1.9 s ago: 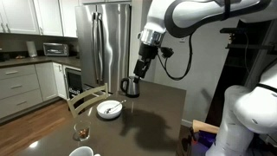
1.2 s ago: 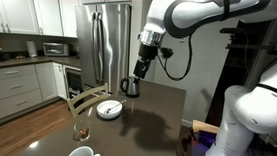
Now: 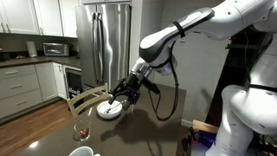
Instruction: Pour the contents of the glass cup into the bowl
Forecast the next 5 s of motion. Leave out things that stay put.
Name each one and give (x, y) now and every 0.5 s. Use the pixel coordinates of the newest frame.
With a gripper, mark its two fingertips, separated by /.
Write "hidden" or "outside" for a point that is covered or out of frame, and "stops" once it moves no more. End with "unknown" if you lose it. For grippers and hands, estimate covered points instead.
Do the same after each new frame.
gripper: (124, 110)/(110, 104) (124, 113)/(110, 106) (116, 113)/(103, 101) (106, 123)/(97, 106) (105, 130)/(104, 112) (106, 133)/(104, 115) (100, 130)/(100, 112) (94, 128)/(95, 109) (98, 120)/(100, 105) (95, 116)/(98, 105) (87, 130)/(90, 117)

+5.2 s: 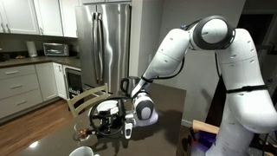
gripper: (87, 132)/(89, 119) (84, 132)/(88, 118) (84, 130)/(88, 117) (83, 133)/(87, 120) (81, 134)/(85, 121) (80, 134)/(84, 121) (79, 132)/(84, 120) (79, 131)/(83, 119) (79, 132)/(83, 120) stops

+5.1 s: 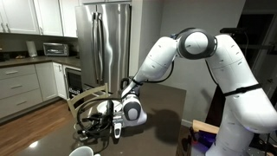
clear glass cup: (82, 131) (83, 126) (84, 121) (85, 116) (90, 111) (95, 105) (100, 102) (105, 100) (107, 99) (108, 98) (109, 98)
colorful snack pieces: (83, 133) (84, 129) (85, 124) (86, 119) (91, 114) (96, 108) (101, 106) (105, 103) (108, 102) (108, 102) (110, 101)
gripper: (78, 132)/(82, 121) (77, 132)/(81, 121) (77, 125)/(81, 115) (81, 118)/(85, 108) (87, 112)/(90, 102) (92, 108)/(95, 99) (96, 108)/(99, 98) (101, 105)/(103, 95) (104, 105)/(105, 95) (104, 105)/(105, 95) (106, 105)/(107, 95)

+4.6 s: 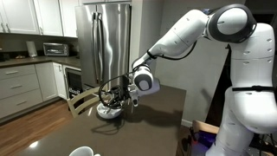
clear glass cup: (108, 98) (110, 98) (110, 97) (111, 97) (111, 97) (111, 96) (111, 95) (111, 94) (112, 96) stops
colorful snack pieces: (109, 102) (110, 101) (110, 101) (110, 100) (110, 99) (110, 98) (111, 97) (111, 96) (111, 97) stops
gripper: (104, 105)/(105, 95) (106, 104)/(107, 95) (107, 105)/(107, 95) (107, 104)/(107, 93) (107, 103)/(107, 92) (108, 103)/(107, 92) (108, 99)/(106, 88) (108, 99)/(106, 89) (108, 102)/(105, 92) (110, 105)/(105, 95) (110, 104)/(105, 94)

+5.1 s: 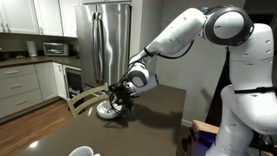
clear glass cup: (113, 96) (113, 95) (112, 94) stops
colorful snack pieces: (113, 97) (113, 96) (112, 95) (111, 94) (111, 93) (111, 94) (112, 96) (110, 98) (109, 100) (108, 107) (107, 111)
gripper: (111, 103)/(106, 93) (112, 101)/(106, 92) (112, 102)/(106, 93) (113, 99)/(107, 91) (112, 98)/(106, 90) (112, 99)/(105, 92) (113, 100)/(106, 93) (113, 100)/(106, 93) (112, 97)/(105, 90) stops

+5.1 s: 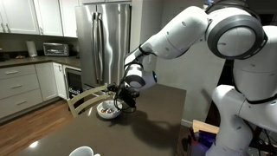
clear glass cup: (111, 94) (112, 96) (111, 97) (110, 96) (109, 94) (112, 98) (112, 97) (110, 97) (107, 98) (102, 101) (99, 103)
gripper: (113, 98)/(106, 92) (114, 100)/(106, 94) (114, 101)/(107, 95) (113, 99)/(105, 94) (112, 97)/(104, 91) (115, 101)/(107, 95) (116, 102)/(108, 96) (113, 102)/(106, 95) (110, 102)/(103, 94) (102, 107)/(95, 98) (99, 110)/(92, 99)

